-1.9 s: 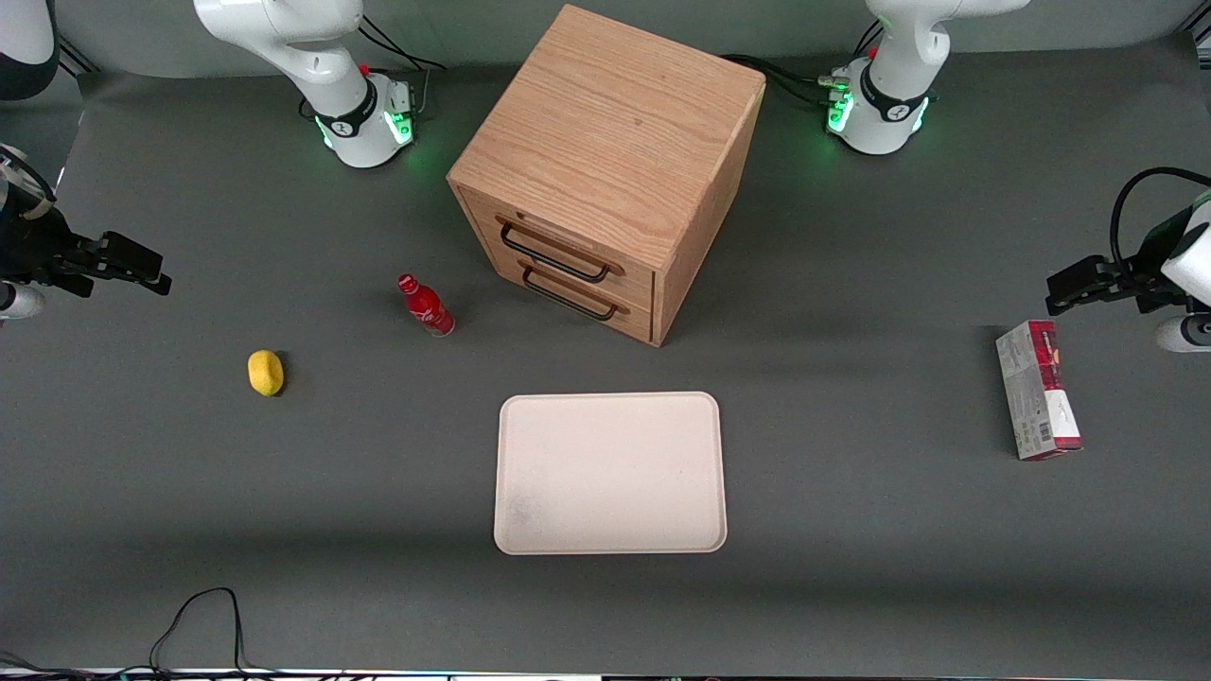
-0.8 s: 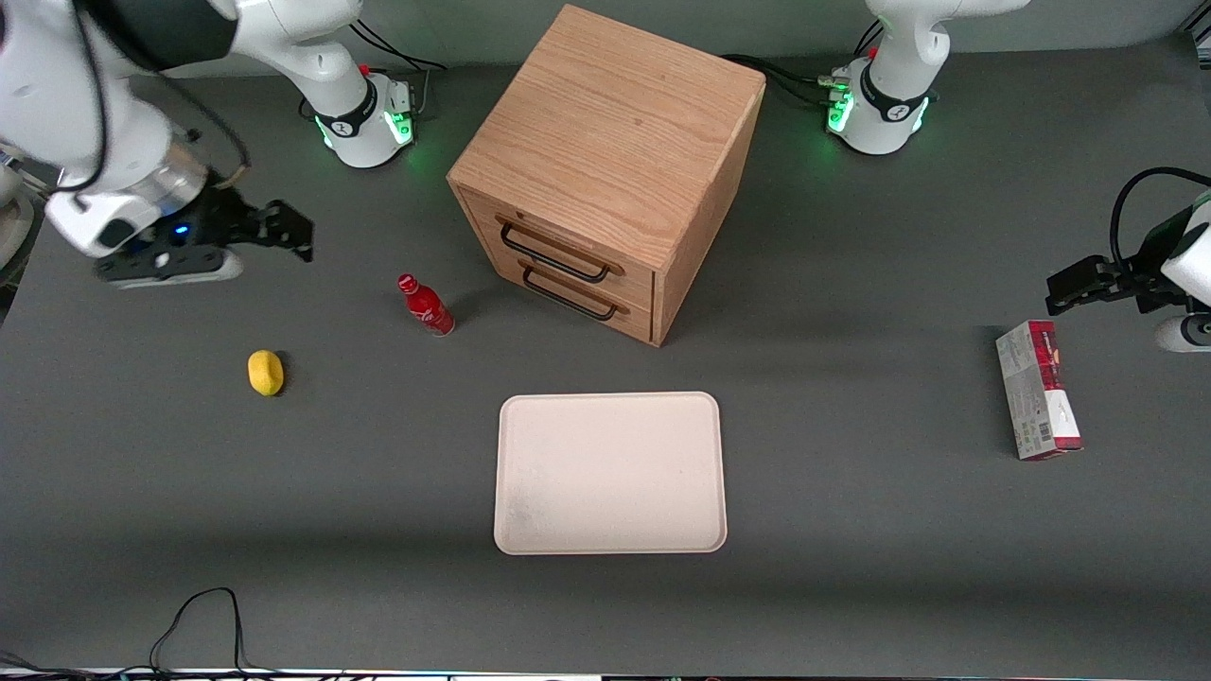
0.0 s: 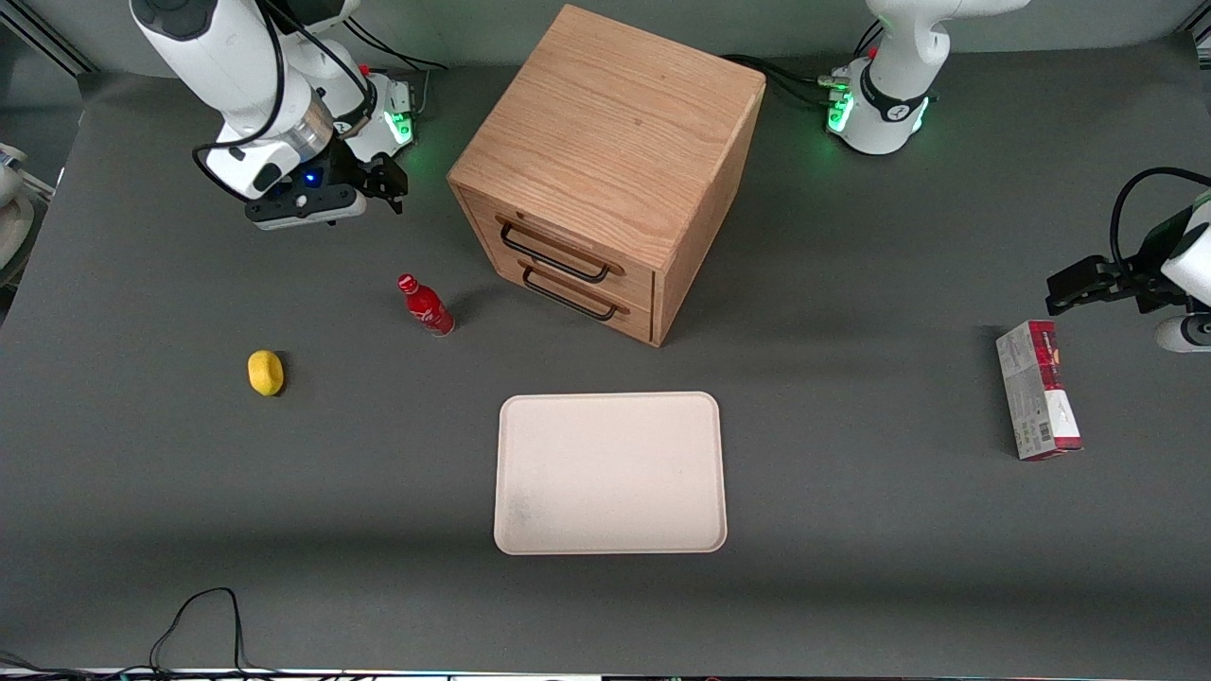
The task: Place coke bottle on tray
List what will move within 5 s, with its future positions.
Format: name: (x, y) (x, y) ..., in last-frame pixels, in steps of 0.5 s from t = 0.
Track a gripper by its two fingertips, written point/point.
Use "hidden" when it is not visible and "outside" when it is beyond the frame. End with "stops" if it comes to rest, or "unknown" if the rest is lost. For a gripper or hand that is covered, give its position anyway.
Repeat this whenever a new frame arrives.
red coke bottle: (428, 306) (428, 306) (428, 306) (428, 306) (428, 306) (428, 306) (428, 306) (414, 299) (378, 278) (347, 260) (333, 251)
gripper: (336, 219)/(397, 209) (349, 244)/(407, 235) (371, 275)/(425, 269) (378, 288)/(430, 283) (378, 289)/(430, 284) (380, 289)/(432, 284) (391, 290)/(426, 286) (401, 290)/(418, 288) (368, 266)/(388, 264) (302, 224)/(325, 222) (289, 207)/(313, 204)

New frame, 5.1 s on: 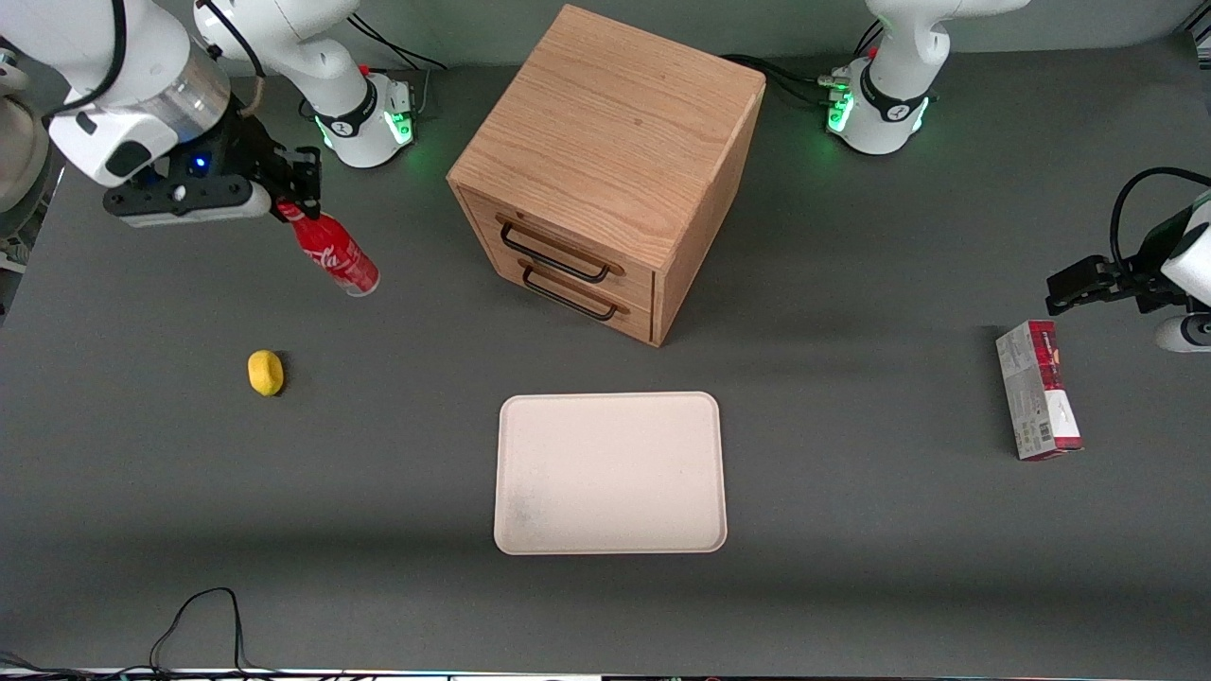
red coke bottle: (331, 250) (433, 377) (486, 415) (513, 462) (521, 477) stops
gripper: (292, 221)/(317, 218) (400, 355)/(425, 352) (451, 390)/(476, 385) (488, 447)/(509, 443) (500, 459)/(520, 455) (501, 467)/(523, 463) (481, 472)/(540, 461) (432, 410)/(500, 399) (306, 352)/(381, 344) (137, 340)/(210, 332) (81, 322)/(155, 317)

